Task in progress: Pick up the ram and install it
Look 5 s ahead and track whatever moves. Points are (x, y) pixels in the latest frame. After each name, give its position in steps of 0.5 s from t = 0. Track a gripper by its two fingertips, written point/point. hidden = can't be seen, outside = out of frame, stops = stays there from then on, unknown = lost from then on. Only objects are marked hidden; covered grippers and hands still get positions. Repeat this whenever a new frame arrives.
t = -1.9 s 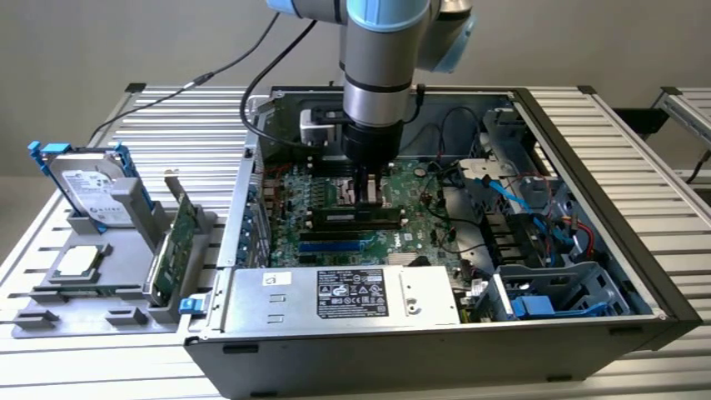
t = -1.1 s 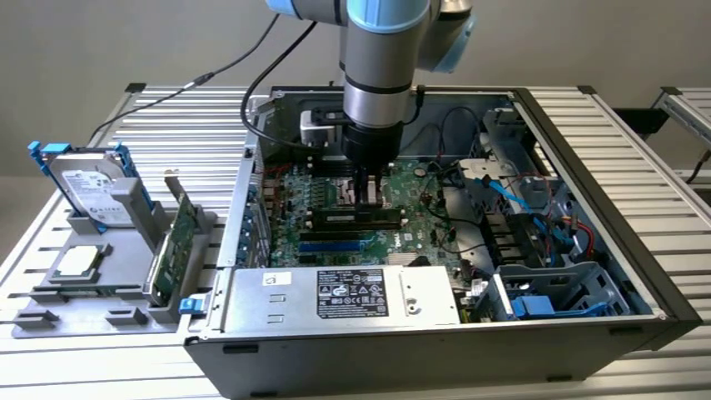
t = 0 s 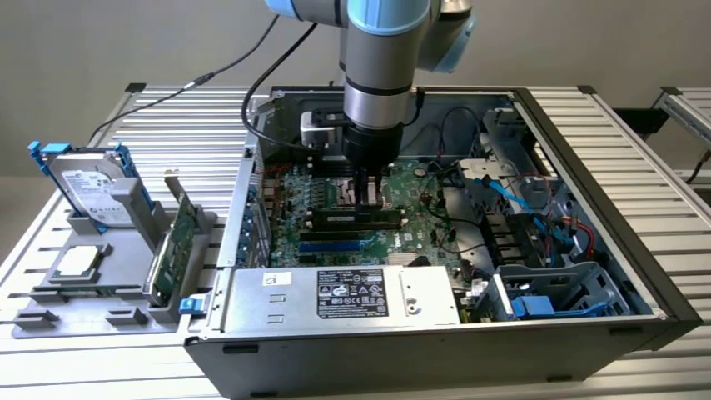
gripper: (361, 217)/(362, 219) (362, 217)/(362, 219) (362, 218)/(362, 219) (362, 218)/(362, 220) (361, 219)/(362, 220) (361, 218)/(362, 221) (360, 211)/(362, 223) (360, 201)/(362, 220) (360, 195)/(362, 214) (360, 199)/(361, 211) (360, 204)/(361, 206)

